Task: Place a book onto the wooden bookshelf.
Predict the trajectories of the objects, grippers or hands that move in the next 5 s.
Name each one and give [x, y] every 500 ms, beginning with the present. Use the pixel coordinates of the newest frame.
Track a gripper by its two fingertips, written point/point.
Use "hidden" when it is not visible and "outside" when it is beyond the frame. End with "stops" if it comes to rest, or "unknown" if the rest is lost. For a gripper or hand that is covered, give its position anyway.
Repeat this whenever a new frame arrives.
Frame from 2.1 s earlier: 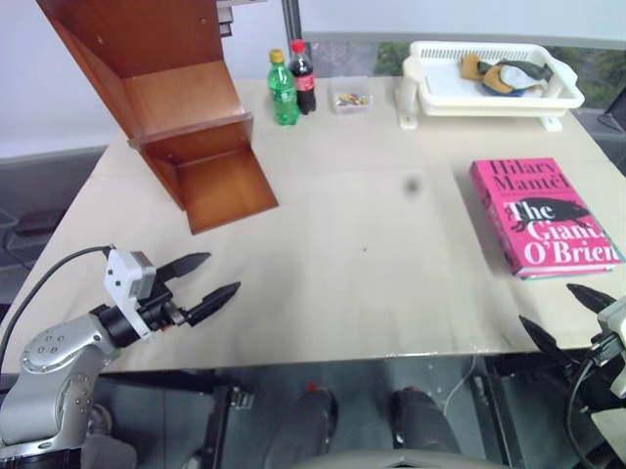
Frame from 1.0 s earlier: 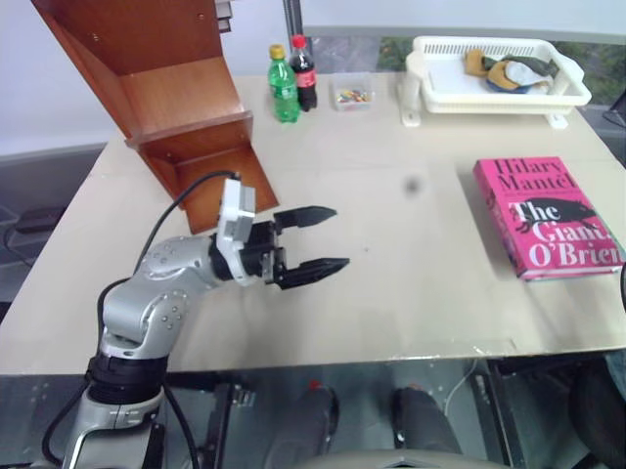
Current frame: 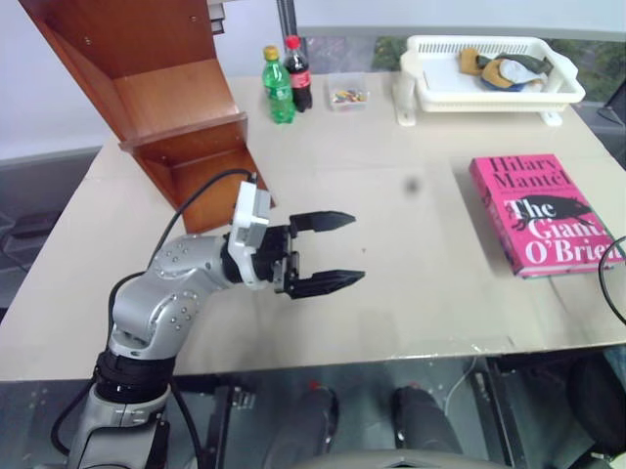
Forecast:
pink hardcover book: [546, 215] [531, 206] [514, 194] [503, 188] [495, 186] [461, 179] [443, 175] [448, 177] [448, 177] [444, 159] [419, 176]
teal hardcover book: [548, 221] [536, 215] [521, 207] [513, 202] [505, 201] [472, 195] [454, 192] [459, 193] [459, 193] [468, 173] [472, 161]
left gripper: [356, 219]/[366, 274] [354, 217]/[364, 272] [351, 214]/[362, 270] [349, 212]/[361, 266] [346, 211]/[359, 264] [343, 213]/[358, 266] [341, 214]/[356, 266] [339, 210]/[354, 261] stops
right gripper: outside outside outside [577, 235]/[586, 224] [545, 216]/[558, 206] [514, 223]/[517, 210] [487, 220]/[489, 216] [469, 230]/[471, 226] [455, 238]/[458, 234] [451, 237]/[455, 234] [450, 242]/[454, 239]

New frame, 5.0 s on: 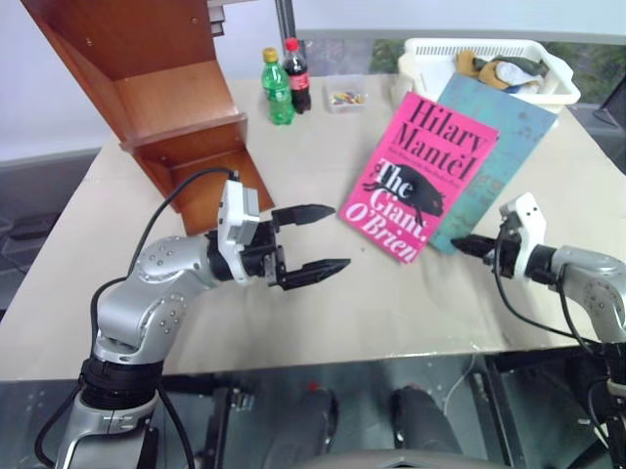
pink hardcover book: [419, 176] [415, 189] [408, 204] [400, 219] [400, 219] [399, 219] [397, 218] [395, 220] [405, 170] [422, 85] [336, 63]
teal hardcover book: [472, 161] [470, 175] [463, 191] [455, 206] stops
left gripper: [335, 209]/[351, 260] [331, 209]/[347, 257] [325, 208]/[342, 254] [319, 208]/[336, 251] [329, 204]/[334, 229] [349, 202]/[342, 212] [364, 210]/[354, 222] [359, 209]/[351, 219] [352, 171]/[351, 183] [345, 103]/[354, 121] [285, 69]/[291, 93]
right gripper: [450, 242]/[454, 239] [456, 247]/[463, 242] [458, 252]/[469, 244] [460, 257]/[475, 245] [431, 270]/[460, 247] [421, 286]/[462, 252] [434, 288]/[478, 254] [437, 289]/[482, 255] [433, 284]/[476, 248] [427, 274]/[467, 235] [427, 231]/[468, 188]

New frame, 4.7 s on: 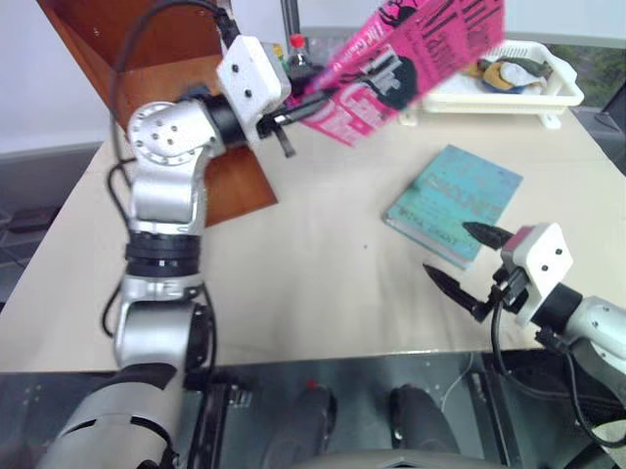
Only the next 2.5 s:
pink hardcover book: [401, 55] [292, 68] [215, 99] [185, 109] [182, 105] [182, 105]
left gripper: [327, 68]/[333, 94] [258, 69]/[263, 92] [201, 90]/[207, 113] [136, 106]/[147, 149] [124, 79]/[159, 154] [238, 164]/[273, 201]
right gripper: [423, 264]/[462, 224] [430, 209]/[472, 164] [432, 182]/[474, 137] [424, 194]/[458, 142] [423, 196]/[455, 146] [418, 201]/[453, 163]

